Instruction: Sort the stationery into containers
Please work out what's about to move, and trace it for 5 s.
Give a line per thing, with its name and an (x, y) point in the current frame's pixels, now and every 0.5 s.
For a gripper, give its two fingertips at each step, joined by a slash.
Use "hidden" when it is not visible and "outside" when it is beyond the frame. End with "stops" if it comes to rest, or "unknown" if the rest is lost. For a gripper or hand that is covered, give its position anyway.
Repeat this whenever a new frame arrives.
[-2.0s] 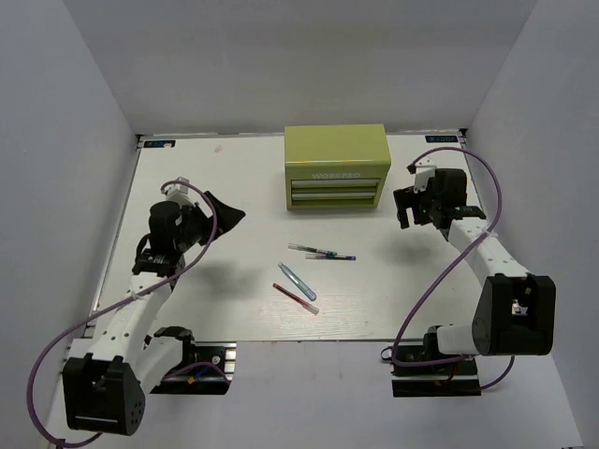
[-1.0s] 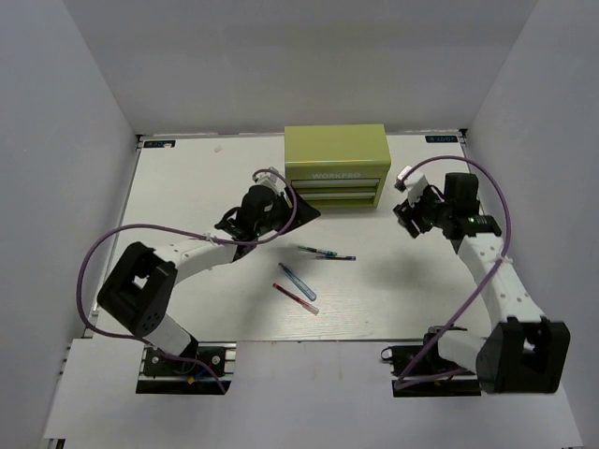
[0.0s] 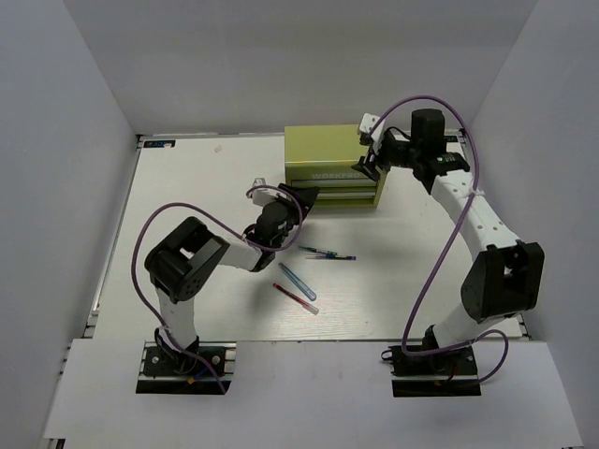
robot's left gripper: (309, 199)/(317, 188) (310, 195)/(316, 184) (315, 189)/(318, 179) (318, 185)/(320, 178) (320, 180)/(320, 177) (320, 181)/(319, 179) (320, 189)/(320, 188) (321, 204)/(321, 202) (317, 229)/(323, 218) (308, 245)/(317, 234) (290, 230)/(306, 220)
robot's right gripper: (352, 166)/(360, 143) (353, 172)/(361, 151) (354, 171)/(362, 150) (355, 169)/(362, 148) (356, 168)/(362, 149) (356, 168)/(362, 149) (355, 168)/(361, 149) (355, 168)/(361, 149) (354, 171)/(362, 146) (366, 209)/(370, 184) (358, 269)/(356, 257)

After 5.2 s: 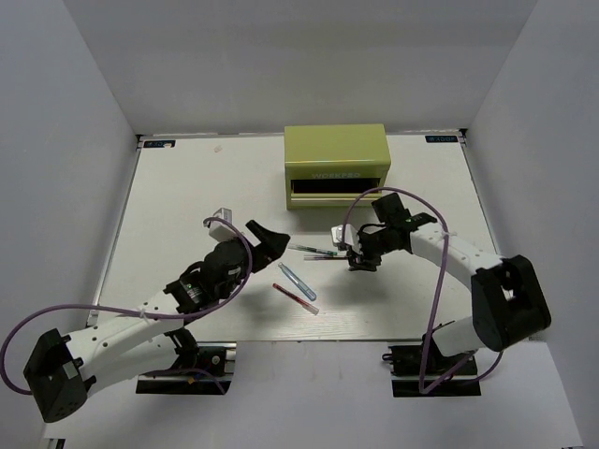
dark blue pen: (329, 257) (329, 257) (333, 271) (334, 228) (333, 175) hidden hidden hidden hidden hidden hidden
red pen: (296, 298) (296, 298) (296, 298) (296, 298) (296, 298) (296, 298) (296, 298) (296, 298) (301, 290) (311, 270) (324, 209)
robot's left gripper: (266, 247)/(287, 236) (247, 268)/(271, 256) (252, 264)/(279, 258) (265, 269)/(288, 261) (265, 287)/(277, 264) (276, 297)/(287, 271) (288, 297)/(298, 280) (292, 304)/(300, 292) (299, 303)/(301, 300) (317, 272)/(318, 271) (327, 190)/(329, 188)
robot's right gripper: (349, 269)/(347, 255) (342, 264)/(342, 251) (344, 272)/(343, 271) (341, 224)/(341, 222) (349, 179)/(349, 178) (348, 184)/(349, 173) (352, 184)/(353, 179) (356, 196)/(358, 191) (358, 198)/(361, 192) (360, 204)/(365, 193) (373, 190)/(374, 189)

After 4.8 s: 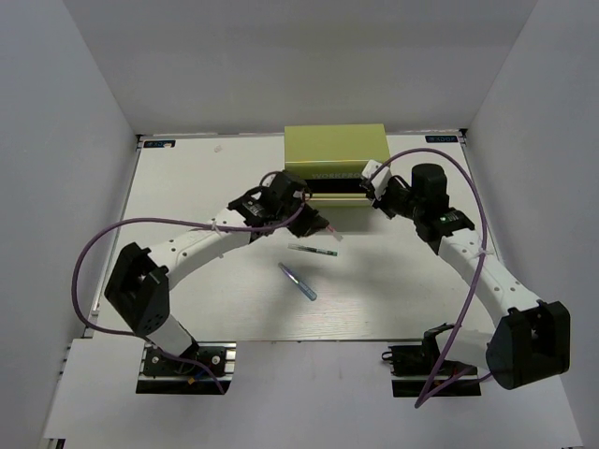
green pen: (313, 250) (313, 250) (313, 250) (313, 250) (313, 250) (312, 251) (312, 252) (319, 224) (320, 187) hidden hidden
red pen: (322, 224) (326, 193) hidden hidden hidden hidden hidden hidden hidden hidden hidden
robot's left gripper: (324, 224)/(326, 223) (331, 183)/(332, 181) (328, 185)/(332, 171) (318, 191)/(318, 190) (260, 234)/(278, 213) (244, 253)/(263, 232) (242, 256)/(260, 235) (246, 265)/(264, 244) (251, 269)/(269, 248) stops
robot's right gripper: (367, 194)/(368, 192) (378, 188)/(379, 187) (379, 193)/(382, 188) (357, 223)/(357, 221) (333, 265)/(330, 250) (322, 257)/(322, 246) (322, 257)/(322, 255) (319, 216)/(320, 214) (339, 191)/(339, 189) (342, 188)/(342, 186) (333, 208)/(333, 208)

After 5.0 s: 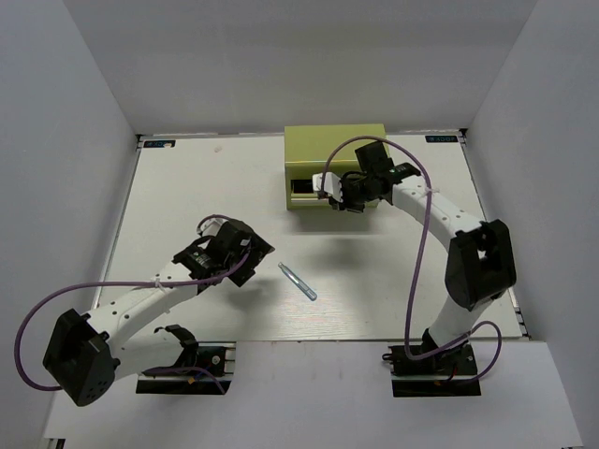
robot's left gripper: (254, 270)/(272, 249) (268, 260)/(284, 240) (307, 227)/(309, 225) (320, 210)/(324, 200) (323, 199)/(327, 189) (323, 196)/(326, 187) (326, 192)/(328, 187) (327, 197)/(328, 193) (330, 211)/(331, 206) (329, 220)/(335, 207) (312, 226)/(320, 215)
robot's right gripper: (333, 208)/(333, 208) (337, 190)/(337, 190) (338, 190)/(338, 189) (343, 167)/(350, 149) (345, 167)/(351, 150) (345, 167)/(351, 150) (345, 167)/(352, 150) (346, 167)/(351, 150) (346, 167)/(352, 150) (346, 168)/(352, 150) (358, 182)/(359, 179)

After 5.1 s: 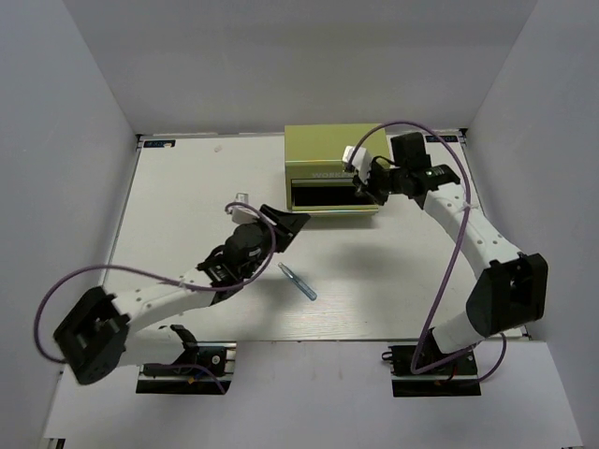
robot's left gripper: (301, 223)/(307, 215) (241, 242)/(256, 227) (223, 256)/(239, 240) (217, 261)/(235, 245) (215, 263)/(232, 247) (219, 263)/(236, 247) (221, 262)/(238, 246) (222, 262)/(239, 246) (225, 262)/(242, 245) stops
robot's right gripper: (354, 193)/(354, 193) (301, 273)/(303, 258) (291, 287)/(298, 270) (295, 278)/(296, 276) (304, 270)/(305, 267) (319, 223)/(320, 219) (328, 192)/(329, 188) (333, 200)/(333, 190) (326, 209)/(326, 209) (327, 224)/(327, 224) (335, 200)/(335, 200)

